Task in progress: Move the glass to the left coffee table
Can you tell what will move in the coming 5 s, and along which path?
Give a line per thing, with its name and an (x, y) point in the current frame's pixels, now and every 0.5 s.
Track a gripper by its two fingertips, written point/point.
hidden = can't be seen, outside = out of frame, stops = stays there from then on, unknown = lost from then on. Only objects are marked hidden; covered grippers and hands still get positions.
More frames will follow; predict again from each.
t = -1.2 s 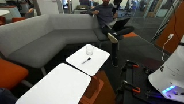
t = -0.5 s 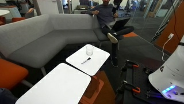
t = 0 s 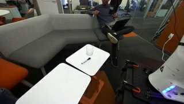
clear glass: (90, 50) (90, 50) (90, 50) (90, 50) (90, 50) (90, 50) (90, 50) (89, 50) (88, 51) (84, 53) (75, 60)
gripper: (114, 11)/(110, 14) (101, 17)/(94, 20) (93, 31)/(87, 33) (90, 39)/(84, 41) (89, 45)/(83, 47) (89, 46)/(83, 49) (89, 49)/(84, 50) (88, 51)/(86, 51) (86, 50)/(86, 51) (82, 52)/(82, 52) (73, 59)/(72, 59)

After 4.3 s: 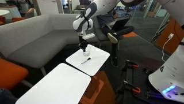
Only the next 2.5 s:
clear glass: (87, 51) (78, 58) (70, 64) (65, 69) (64, 72) (64, 72)
gripper: (85, 51)/(84, 52) (76, 56)/(75, 56) (68, 67)/(68, 67) (64, 73)/(63, 74) (63, 75)/(63, 77) (62, 72)/(60, 79)

